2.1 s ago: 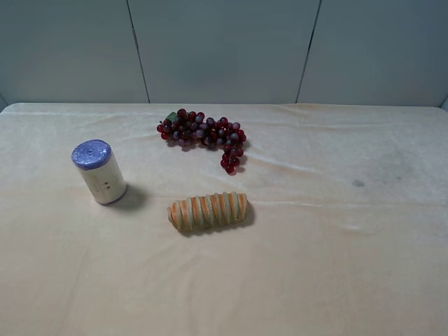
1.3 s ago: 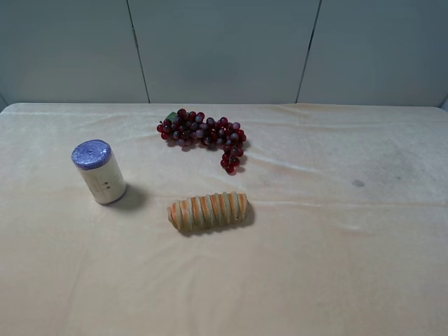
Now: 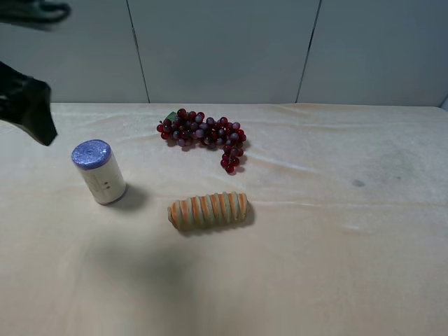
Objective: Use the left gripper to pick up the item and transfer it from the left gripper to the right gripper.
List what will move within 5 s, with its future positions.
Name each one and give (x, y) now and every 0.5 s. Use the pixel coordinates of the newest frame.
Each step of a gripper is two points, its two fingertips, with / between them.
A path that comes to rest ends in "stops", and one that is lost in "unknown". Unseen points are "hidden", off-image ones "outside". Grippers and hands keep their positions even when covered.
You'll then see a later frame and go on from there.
white roll with purple ends: (99, 173) (99, 173) (99, 168) (98, 164) (99, 142) (153, 119) (225, 126) (254, 127) (262, 124) stops
left gripper: (51, 144)/(0, 127) (99, 167)/(38, 149) (103, 166)/(52, 151) (108, 165)/(66, 153) (114, 144)/(79, 137) (165, 113)/(132, 118) (234, 114)/(203, 128) (260, 112)/(230, 129) (267, 107)/(238, 127) (271, 104)/(241, 126) (270, 104)/(241, 126)
right gripper: outside outside outside outside outside outside outside outside (294, 137)/(323, 124) (271, 144)/(298, 117) (250, 154)/(277, 120)

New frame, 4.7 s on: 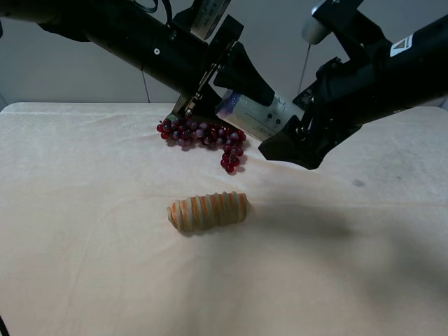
white roll with purple ends: (265, 121) (265, 122) (262, 125) (260, 126) (260, 126) (259, 128) (259, 131) (259, 132) (259, 133) (279, 137) (328, 141)
left gripper: (271, 103)/(242, 125) (270, 104)/(241, 126) (271, 105)/(240, 129) (278, 87)/(234, 121) (251, 54)/(205, 96) outside outside outside outside outside outside
right gripper: (260, 152)/(287, 119) (244, 155)/(272, 121) (248, 150)/(269, 125) (249, 152)/(268, 130) (249, 154)/(268, 132) (249, 156)/(268, 133) (249, 159)/(268, 136) (249, 161)/(268, 138) (249, 161)/(269, 138) (263, 163)/(287, 141) (307, 160)/(339, 144)

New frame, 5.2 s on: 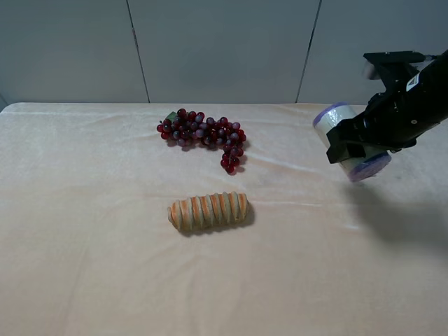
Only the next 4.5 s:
white roll with purple ends: (351, 142) (344, 169) (338, 179) (337, 183) (335, 188) stops
right gripper: (329, 158)/(364, 144) (325, 184)/(357, 172) (321, 194)/(352, 183) (328, 167)/(370, 159) (336, 140)/(388, 134) (420, 117)/(437, 113) outside outside outside outside

